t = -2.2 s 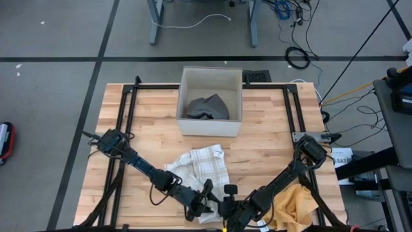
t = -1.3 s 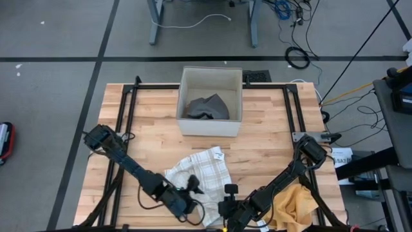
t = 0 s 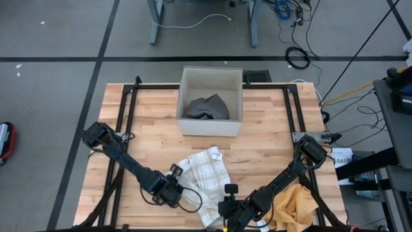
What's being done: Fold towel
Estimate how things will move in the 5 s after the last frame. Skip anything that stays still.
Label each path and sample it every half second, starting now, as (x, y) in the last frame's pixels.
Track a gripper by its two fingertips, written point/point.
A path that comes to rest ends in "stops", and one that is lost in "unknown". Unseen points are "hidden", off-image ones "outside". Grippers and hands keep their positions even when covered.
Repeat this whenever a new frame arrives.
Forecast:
white plaid towel: (203, 184) (207, 184) (216, 182) (220, 181) (221, 181) (220, 181) (216, 178) (212, 176) (209, 175) (209, 178) (210, 180)
robot's left gripper: (175, 182)/(175, 183) (186, 176)/(186, 176) (213, 155)/(213, 156) (222, 158)/(220, 163) (227, 161)/(225, 171) (201, 170)/(198, 180) (194, 171)/(190, 181) (195, 171)/(192, 181) (194, 180)/(190, 190) (186, 170)/(182, 177) (192, 167)/(188, 173)
robot's right gripper: (219, 209)/(219, 205) (219, 209)/(219, 205) (219, 209)/(219, 205) (222, 213)/(222, 209) (235, 216)/(235, 211) (231, 216)/(231, 211) (210, 218)/(209, 213) (230, 185)/(231, 181) (230, 167)/(231, 163) (230, 192)/(231, 189) (230, 199)/(230, 194)

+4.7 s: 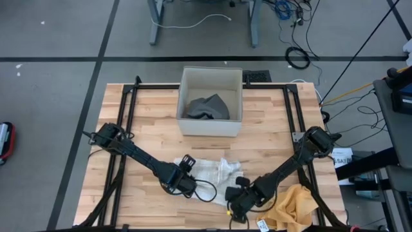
white plaid towel: (209, 180) (210, 180) (210, 180) (211, 179) (212, 180) (218, 184) (218, 184) (218, 184) (219, 182) (220, 180) (221, 179)
robot's left gripper: (187, 168)/(182, 174) (196, 175)/(191, 181) (196, 182)/(192, 189) (197, 182)/(192, 189) (197, 179)/(193, 186) (201, 175)/(198, 182) (204, 170)/(201, 178) (212, 201)/(207, 208) (223, 193)/(220, 200) (224, 189)/(220, 197) (225, 185)/(222, 192)
robot's right gripper: (231, 205)/(232, 201) (227, 189)/(227, 183) (221, 183)/(218, 174) (225, 178)/(222, 171) (232, 177)/(232, 177) (223, 195)/(223, 195) (236, 179)/(236, 179) (236, 179)/(236, 179) (227, 189)/(227, 187) (234, 215)/(235, 207) (236, 203)/(238, 195)

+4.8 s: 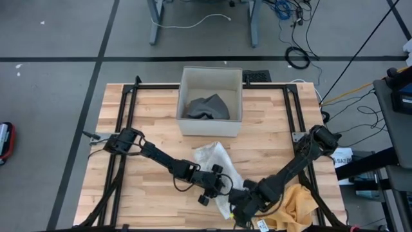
robot's right gripper: (239, 214)/(240, 206) (231, 186)/(234, 178) (252, 199)/(254, 191) (235, 220)/(237, 213) (242, 215)/(243, 207) (257, 198)/(260, 190) (250, 205)/(252, 198) (257, 209)/(256, 201) (256, 204)/(256, 194) (251, 204)/(250, 194) (253, 202)/(253, 202)

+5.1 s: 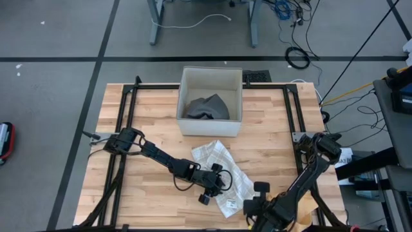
robot's left gripper: (224, 185)/(221, 193) (224, 185)/(221, 192) (224, 185)/(221, 192) (224, 185)/(221, 192) (219, 190)/(216, 197) (217, 198)/(213, 205) (217, 198)/(213, 205) (217, 198)/(213, 205) (217, 198)/(213, 205) (213, 195)/(209, 202) (202, 177)/(199, 184)
robot's right gripper: (252, 204)/(252, 204) (247, 214)/(247, 213) (243, 215)/(246, 205) (245, 211)/(245, 211) (233, 201)/(233, 201) (221, 199)/(221, 199) (214, 204)/(214, 204) (216, 212)/(217, 205) (218, 220)/(219, 210) (226, 219)/(227, 210) (228, 225)/(227, 217)

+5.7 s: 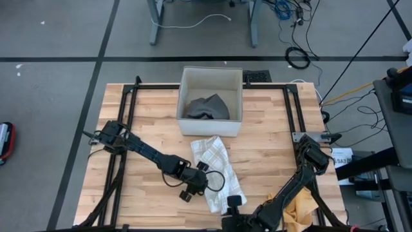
white plaid towel: (218, 174) (221, 174) (223, 173) (226, 174) (229, 176) (231, 177) (232, 176) (232, 176) (230, 176) (226, 177) (225, 178)
robot's left gripper: (205, 183)/(201, 190) (214, 191)/(210, 199) (207, 181)/(204, 188) (209, 188)/(205, 195) (208, 190)/(205, 197) (205, 189)/(201, 196) (211, 176)/(207, 183) (212, 172)/(210, 179) (212, 170)/(212, 171) (195, 163)/(195, 163) (194, 171)/(193, 171)
robot's right gripper: (222, 224)/(221, 216) (223, 207)/(223, 199) (235, 208)/(234, 200) (234, 209)/(234, 201) (233, 207)/(232, 199) (252, 203)/(250, 196) stops

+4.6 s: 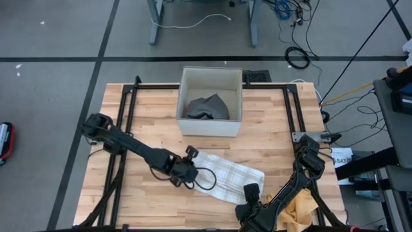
white plaid towel: (225, 178) (225, 178) (225, 178) (225, 179) (225, 180) (224, 181) (221, 186) (219, 190) (217, 192) (214, 193) (212, 195)
robot's left gripper: (194, 166)/(194, 166) (194, 170)/(194, 171) (195, 171)/(194, 172) (194, 173)/(193, 174) (194, 174)/(193, 174) (194, 171)/(193, 172) (186, 183)/(185, 184) (186, 188)/(185, 189) (185, 190)/(180, 195) (183, 192)/(177, 200) (180, 196)/(174, 204)
robot's right gripper: (252, 205)/(250, 198) (251, 205)/(251, 198) (248, 202)/(248, 195) (251, 198)/(252, 191) (250, 193)/(250, 190) (254, 189)/(254, 189) (248, 206)/(248, 206) (245, 211)/(245, 209) (244, 216)/(244, 208) (232, 205)/(232, 198) (214, 203)/(215, 197)

